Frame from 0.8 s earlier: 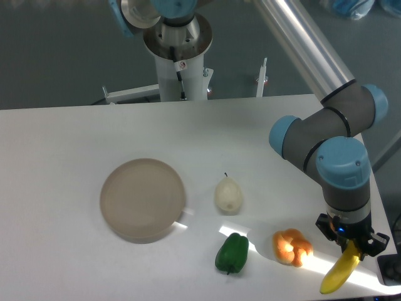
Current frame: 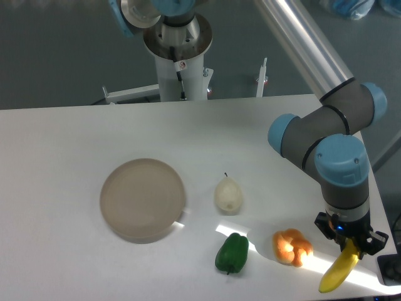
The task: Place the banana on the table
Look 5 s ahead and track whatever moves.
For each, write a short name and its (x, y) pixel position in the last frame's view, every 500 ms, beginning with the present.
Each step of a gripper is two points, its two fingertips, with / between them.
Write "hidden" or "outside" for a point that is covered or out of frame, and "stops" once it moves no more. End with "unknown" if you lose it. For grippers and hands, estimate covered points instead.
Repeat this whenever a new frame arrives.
yellow banana: (343, 260) (340, 219) (337, 175) (319, 151) (300, 153) (290, 159) (287, 160) stops
gripper: (360, 254)/(349, 250) (357, 233)/(346, 228) (354, 172)/(344, 167) (333, 153)/(326, 148) (306, 155)/(299, 150) (300, 161)/(293, 156) (297, 162)/(290, 157) (294, 164)/(288, 159) (304, 168)/(284, 153) (323, 174)/(294, 157) (334, 199)/(301, 180)

